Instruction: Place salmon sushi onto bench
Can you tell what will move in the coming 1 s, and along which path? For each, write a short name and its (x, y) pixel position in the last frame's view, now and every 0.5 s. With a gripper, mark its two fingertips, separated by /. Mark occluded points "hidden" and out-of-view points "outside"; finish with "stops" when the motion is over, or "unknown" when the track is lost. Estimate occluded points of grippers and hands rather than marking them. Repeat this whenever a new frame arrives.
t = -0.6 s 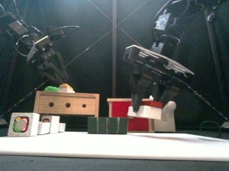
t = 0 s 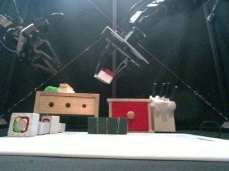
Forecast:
red and white salmon sushi: (105, 76) (87, 77) (83, 82)
right gripper: (96, 75)/(112, 79) (80, 75)/(91, 82) (77, 80)/(86, 88)

